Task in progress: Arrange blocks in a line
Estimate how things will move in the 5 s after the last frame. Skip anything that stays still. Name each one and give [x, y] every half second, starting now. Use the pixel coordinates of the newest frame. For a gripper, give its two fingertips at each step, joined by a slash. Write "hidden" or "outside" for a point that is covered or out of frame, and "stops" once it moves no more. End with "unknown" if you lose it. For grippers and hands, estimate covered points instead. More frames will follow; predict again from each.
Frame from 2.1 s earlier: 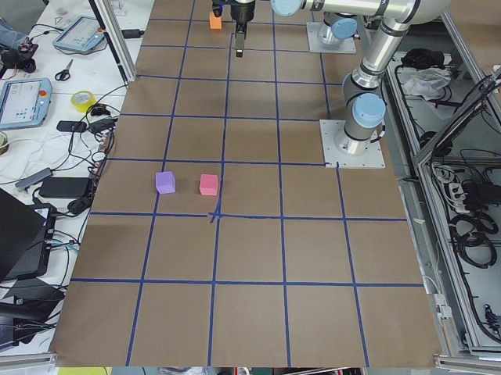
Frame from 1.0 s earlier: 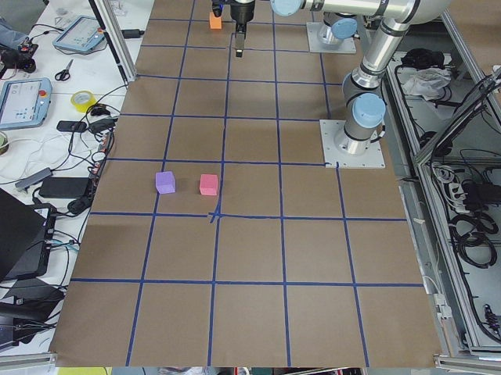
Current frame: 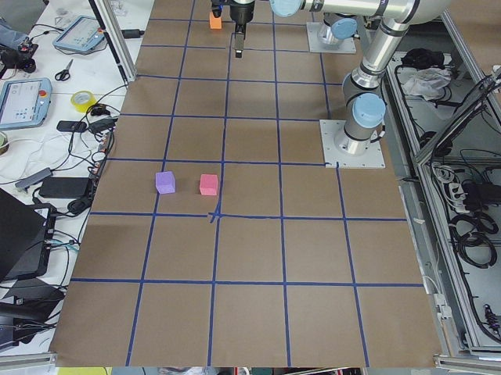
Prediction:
orange block: [215, 21] [215, 21] [215, 21] [215, 21] [215, 21] [215, 21] [215, 21] [215, 19] [213, 23] [209, 36] [206, 49]
robot's right gripper: outside outside outside [215, 1]/outside [213, 14]/[211, 5] [214, 19]/[212, 10] [215, 23]/[214, 14] [215, 25]/[215, 18] [212, 21]/[212, 15] [207, 29]/[209, 23] [203, 52]/[206, 46]

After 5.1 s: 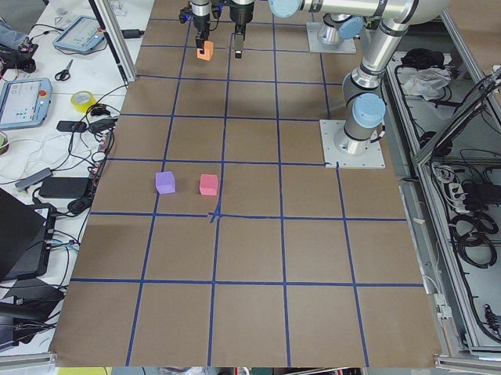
orange block: [205, 51] [205, 66] [206, 74] stops
robot's left gripper: [238, 59]/[240, 43] [240, 59]/[241, 44] [241, 56]/[242, 41] [243, 56]/[245, 41] [243, 57]/[244, 41] [241, 55]/[241, 40] [234, 55]/[233, 39] [215, 63]/[214, 47] [204, 72]/[204, 57] [201, 82]/[200, 68] [203, 85]/[203, 72]
robot's right gripper: [203, 55]/[206, 49] [203, 73]/[207, 66] [205, 80]/[208, 74] [206, 82]/[208, 75] [206, 83]/[207, 73] [203, 68]/[205, 57] [210, 21]/[211, 10] outside outside outside outside

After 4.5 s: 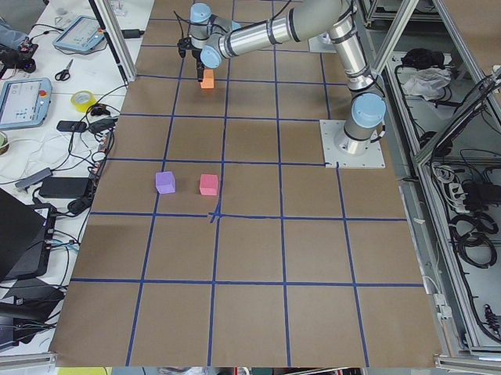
orange block: [207, 79] [205, 78] [202, 78] [188, 101] [180, 131] [181, 160] [181, 170] [182, 179] [184, 180] stops
robot's left gripper: [201, 82]/[200, 68] [204, 85]/[203, 72] [197, 83]/[197, 75] [179, 100]/[179, 90] [175, 141]/[175, 131] [177, 172]/[178, 160] [175, 180]/[176, 169] [176, 187]/[177, 176] [179, 187]/[179, 176] stops

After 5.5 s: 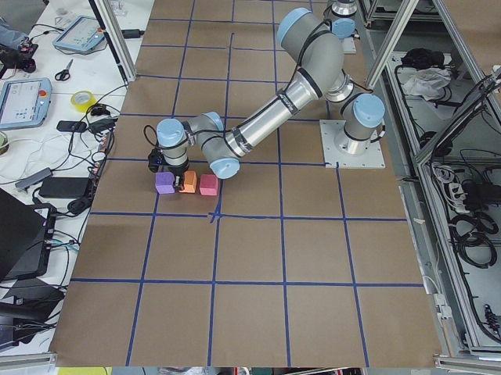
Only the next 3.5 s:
robot's left gripper: [182, 188]/[184, 177] [182, 189]/[184, 177] [179, 188]/[183, 169] [186, 153]/[191, 134] [211, 98]/[216, 80] [227, 60]/[229, 45] [239, 48]/[240, 33] [233, 51]/[234, 35]

